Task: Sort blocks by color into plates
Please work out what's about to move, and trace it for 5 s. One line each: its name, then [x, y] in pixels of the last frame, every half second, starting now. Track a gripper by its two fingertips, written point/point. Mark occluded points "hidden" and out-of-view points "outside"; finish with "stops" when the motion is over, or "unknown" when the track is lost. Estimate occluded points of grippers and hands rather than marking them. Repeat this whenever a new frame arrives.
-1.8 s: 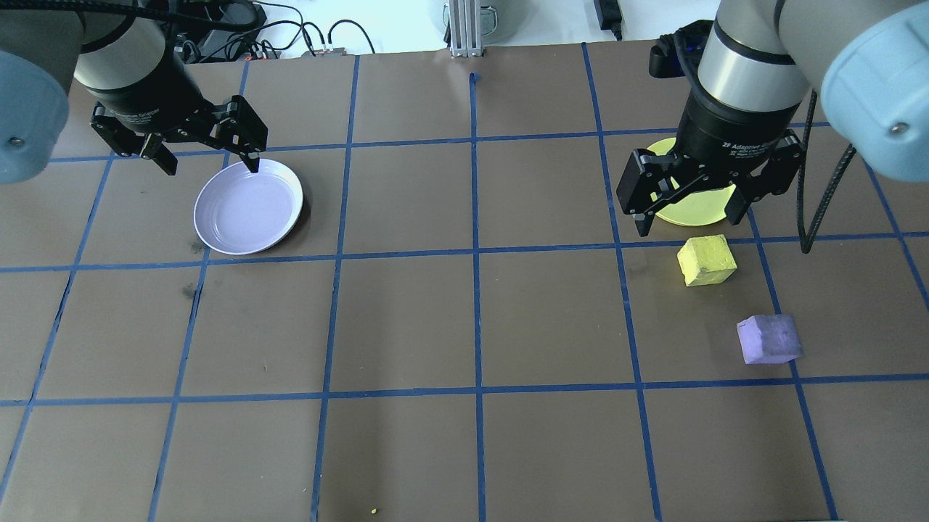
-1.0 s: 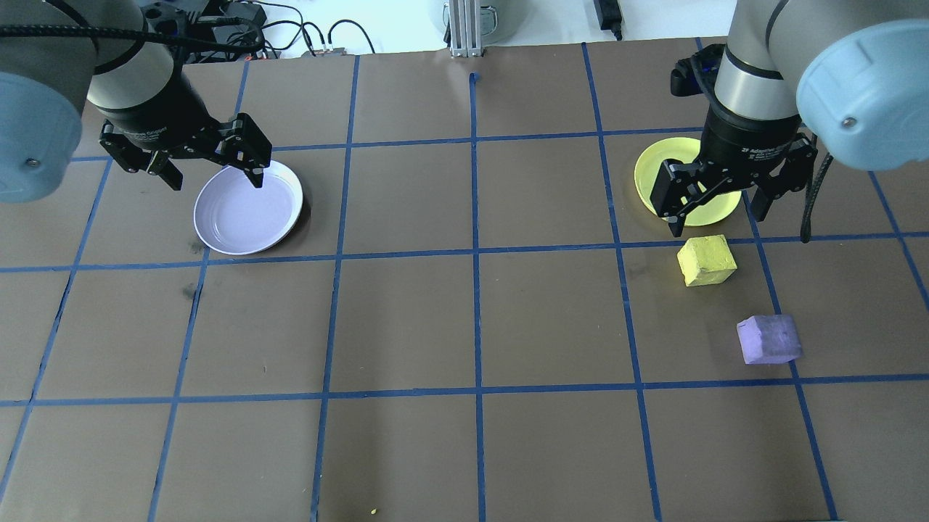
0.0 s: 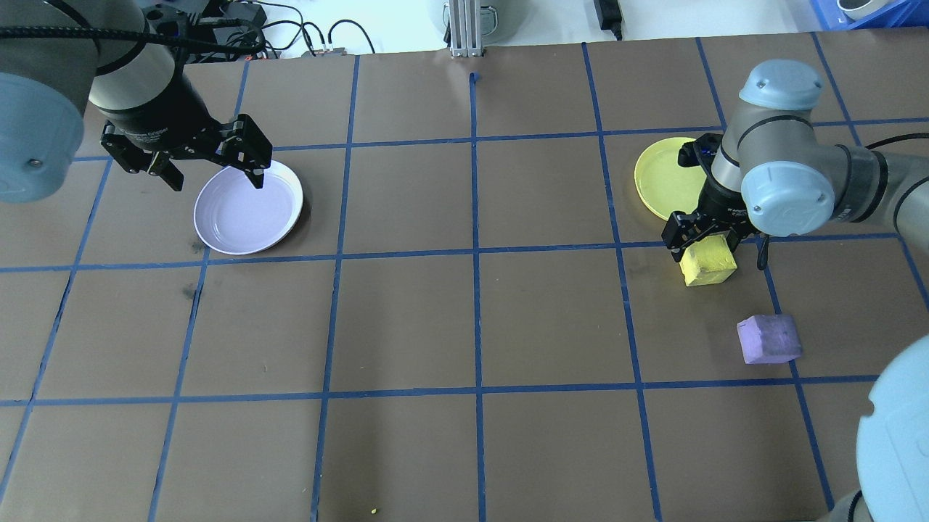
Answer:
yellow block: [707, 261] [709, 243] [706, 200] [698, 166] [692, 163] stops
purple block: [768, 339] [768, 339] [768, 339] [768, 339] [768, 339] [768, 339] [768, 339] [766, 340] [747, 338] [635, 312] [504, 293]
robot's right gripper: [683, 255]/[726, 248] [692, 270]/[717, 265] [693, 199]/[720, 192] [671, 168]/[720, 150] [677, 166]/[724, 148] [736, 226]/[786, 210] [743, 304]/[797, 295] [762, 344]/[778, 343] [756, 342]/[772, 342] [647, 312]/[666, 314] [493, 290]/[514, 293]

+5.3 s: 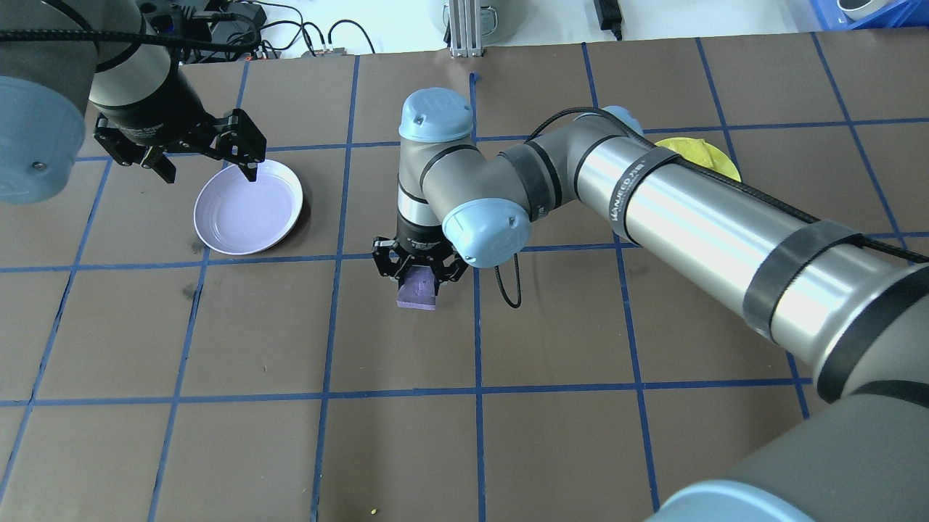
purple block: [418, 287] [409, 296] [409, 296] [409, 296] [409, 296] [409, 296] [409, 296] [408, 296] [379, 277] [329, 244] [258, 203]
robot's left gripper: [175, 175]/[252, 174] [179, 179]/[254, 178] [208, 189]/[281, 185] [301, 221]/[365, 216] [353, 256]/[412, 255] [373, 281]/[428, 281] [379, 291]/[432, 290] [410, 294]/[411, 294] [408, 283]/[408, 283] [345, 244]/[345, 244] [258, 192]/[258, 192]
robot's right gripper: [411, 283]/[457, 288] [382, 286]/[437, 289] [445, 229]/[503, 238] [572, 202]/[643, 208] [630, 182]/[712, 185] [634, 182]/[718, 185] [637, 205]/[722, 206] stops

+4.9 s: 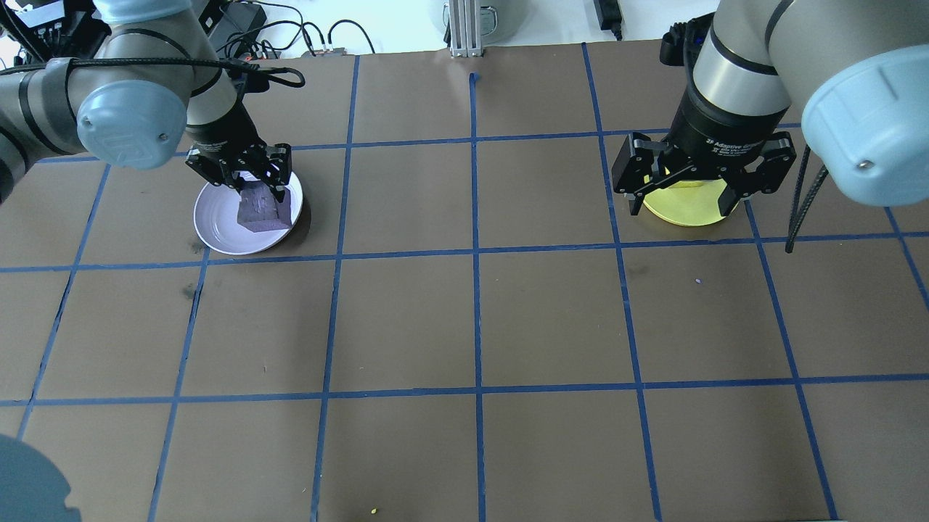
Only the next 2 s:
purple block: [263, 206] [240, 193] [254, 193] stops
robot's left gripper: [268, 198]/[268, 198] [220, 181]/[257, 181] [203, 182]/[254, 181] [180, 175]/[237, 170] [160, 168]/[228, 156]

